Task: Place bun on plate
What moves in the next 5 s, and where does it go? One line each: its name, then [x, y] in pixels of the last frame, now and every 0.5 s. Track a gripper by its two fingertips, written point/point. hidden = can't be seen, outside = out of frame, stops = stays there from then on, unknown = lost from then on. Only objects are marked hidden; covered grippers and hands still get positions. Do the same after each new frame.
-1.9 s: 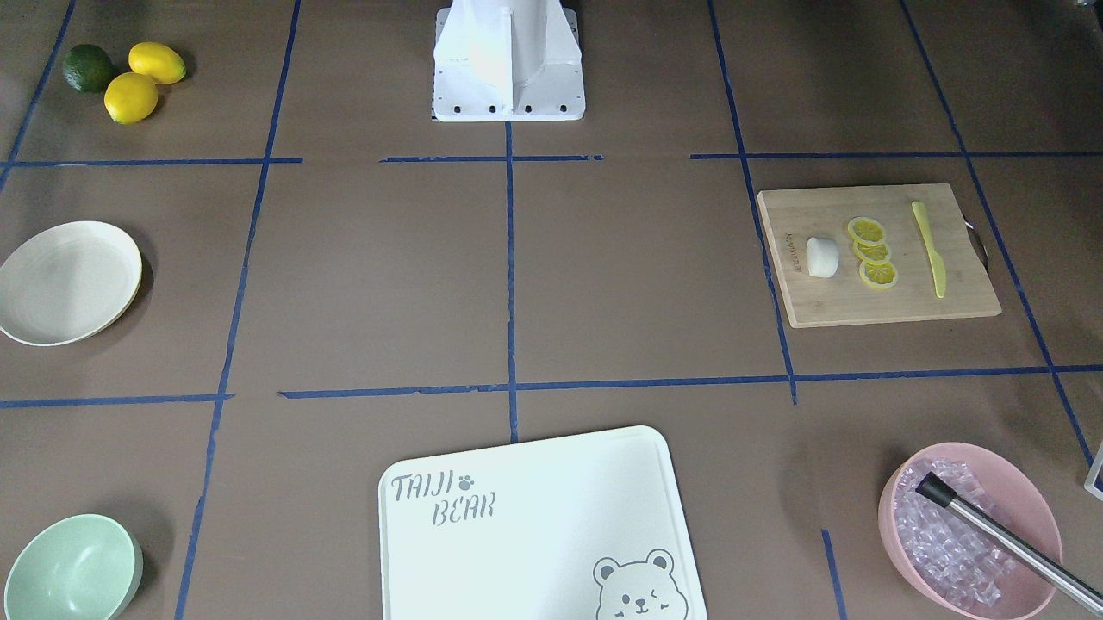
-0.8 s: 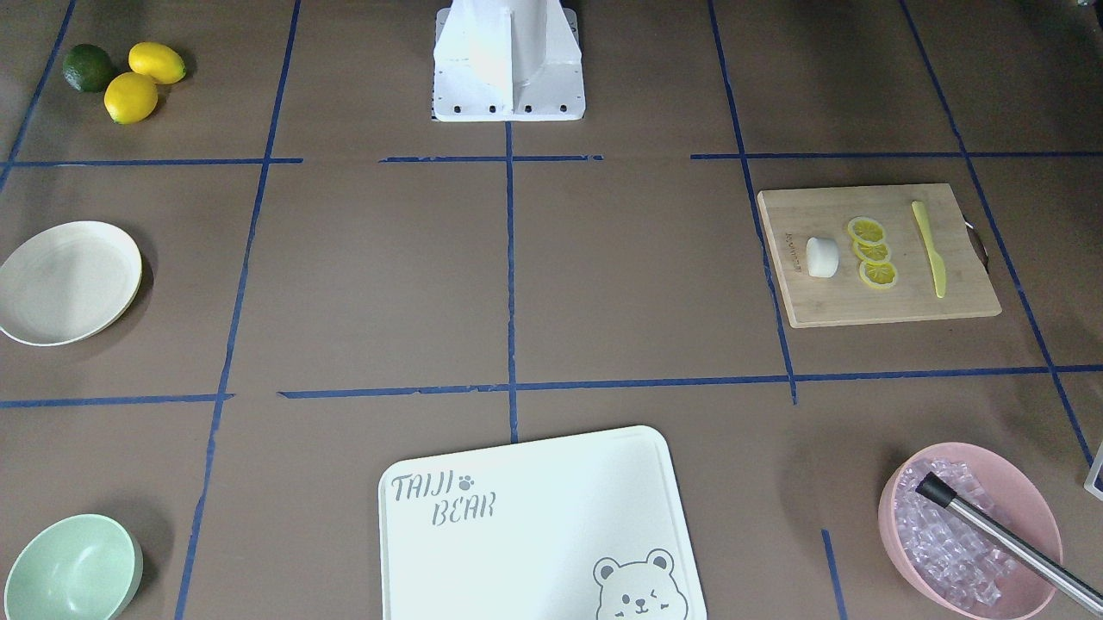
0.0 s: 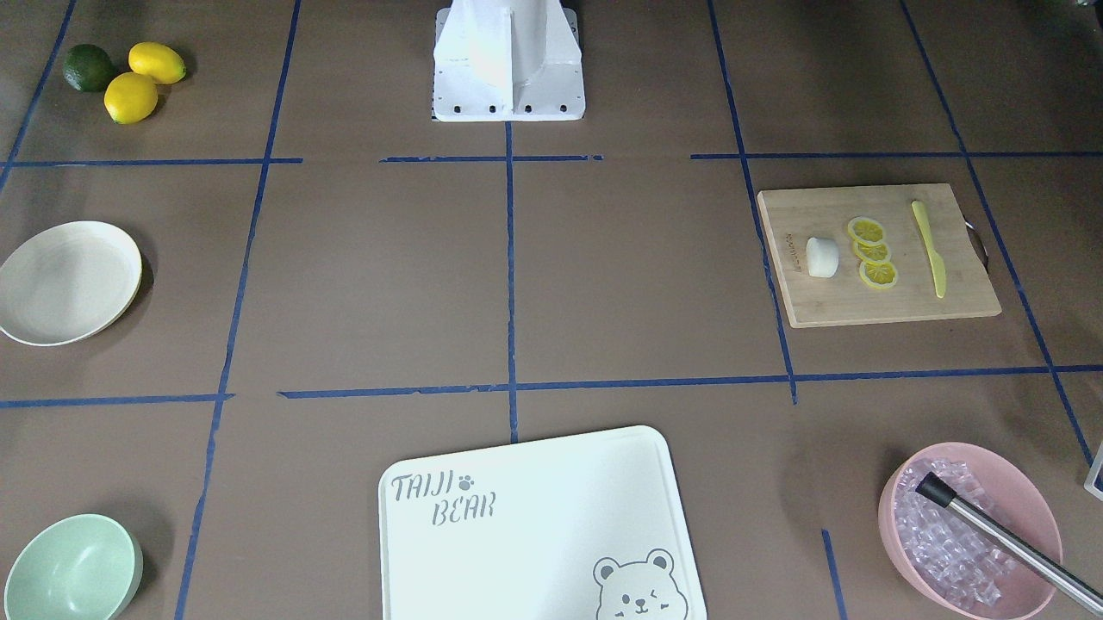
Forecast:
round white plate: [67, 282] [67, 282] [67, 282] [67, 282] [91, 293] [150, 304] [299, 315] [447, 325] [494, 322] [510, 315] [522, 311]
robot's right gripper: outside outside [13, 303]/outside [22, 296]/outside [19, 288]/[11, 288] [59, 313]/[56, 314] [231, 335]/[229, 335] [388, 317]/[386, 317] [443, 308]/[440, 308] [455, 300]/[452, 300] [456, 298]/[453, 298]

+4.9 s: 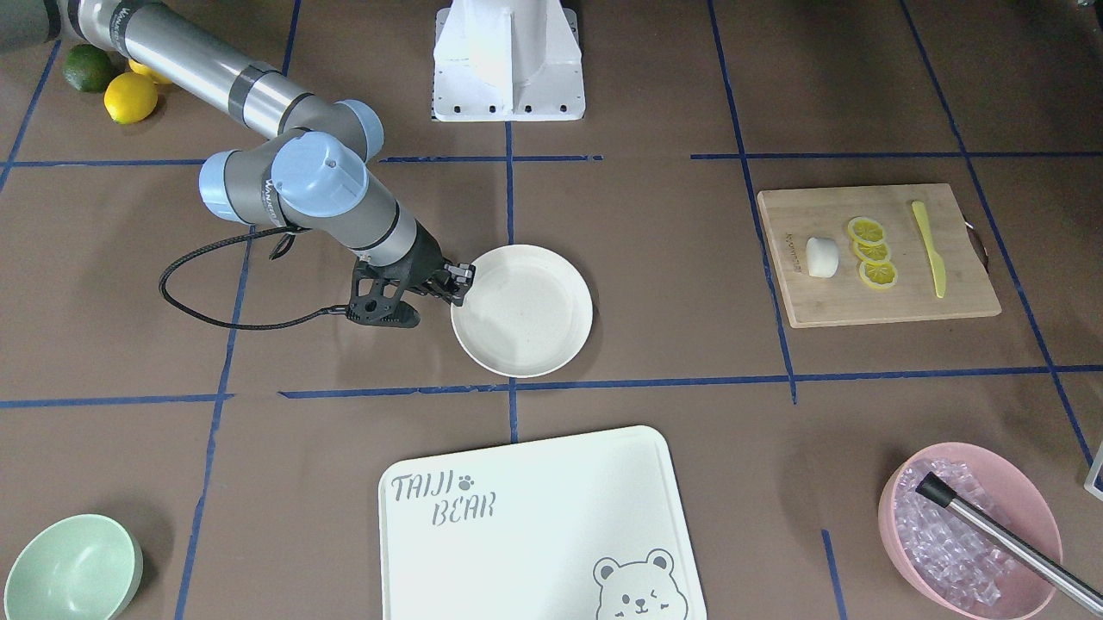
small white bun: [822, 257] [822, 257] [822, 257] [822, 257] [822, 257] [822, 257] [822, 257] [822, 257] [822, 257] [822, 257] [778, 253]
robot's left gripper: outside outside outside [1000, 219]/[939, 218] [896, 225]/[836, 224] [864, 243]/[805, 240] [863, 252]/[805, 249] [864, 259]/[807, 258] [859, 264]/[802, 263] [851, 264]/[800, 263] [821, 256]/[799, 255]
robot's right gripper: [456, 298]/[454, 298] [459, 298]/[446, 297] [447, 301]/[393, 297] [312, 333]/[258, 325] [164, 349]/[108, 345] [113, 346]/[56, 344] stops

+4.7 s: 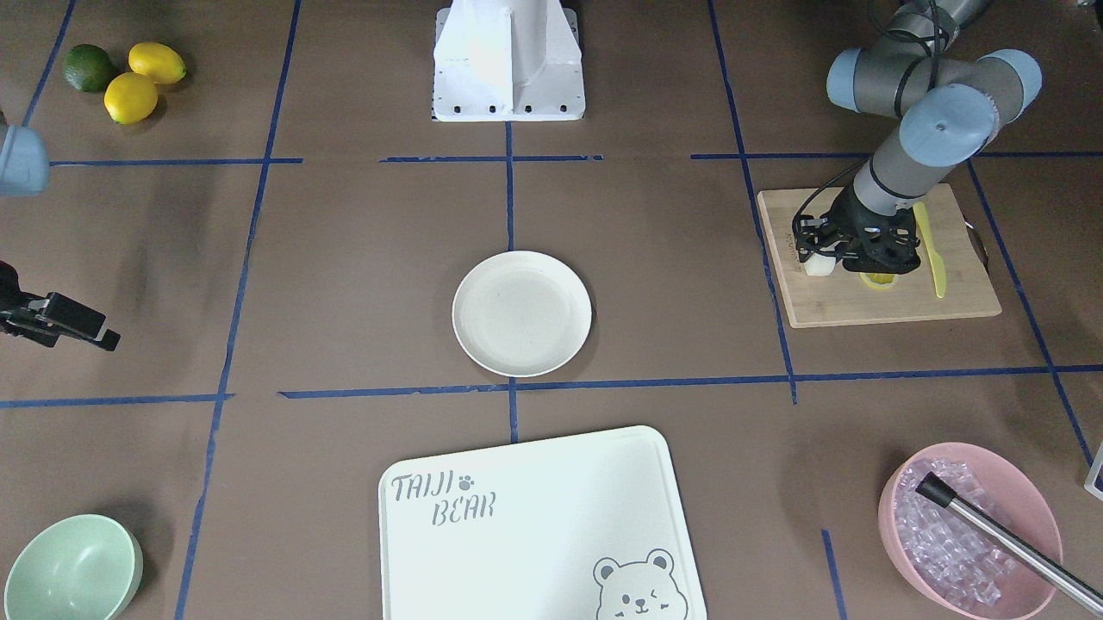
small white bun: [822, 257] [743, 250] [663, 244] [598, 257] [547, 288] [520, 301] stops
robot's left gripper: [835, 261]/[800, 259] [804, 255]/[780, 253] [688, 246]/[663, 244] [598, 256]/[572, 254] [550, 291]/[523, 290] [532, 305]/[506, 305] [525, 303]/[499, 302] [529, 304]/[495, 303] [537, 299]/[478, 298] [551, 292]/[488, 292] [670, 271]/[603, 266]
robot's right gripper: [114, 343]/[57, 340] [114, 342]/[57, 340] [108, 342]/[52, 339] [103, 341]/[46, 337] [104, 340]/[47, 336] [103, 339]/[47, 336] [103, 339]/[47, 336] [103, 339]/[47, 336] [102, 338]/[46, 335] [99, 338]/[42, 334] [84, 337]/[27, 333]

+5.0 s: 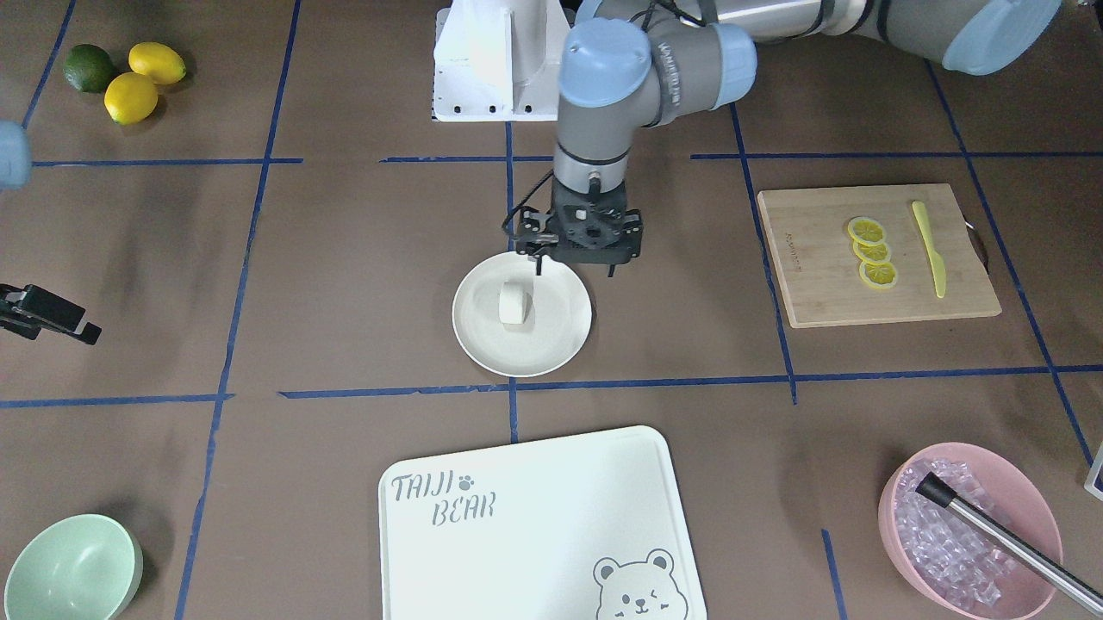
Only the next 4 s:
robot's left gripper: [670, 271]/[603, 266] [872, 283]/[802, 272] [1092, 282]/[1020, 266] outside outside outside outside stops
robot's right gripper: [84, 337]/[27, 333] [20, 328]/outside outside outside outside outside outside outside outside

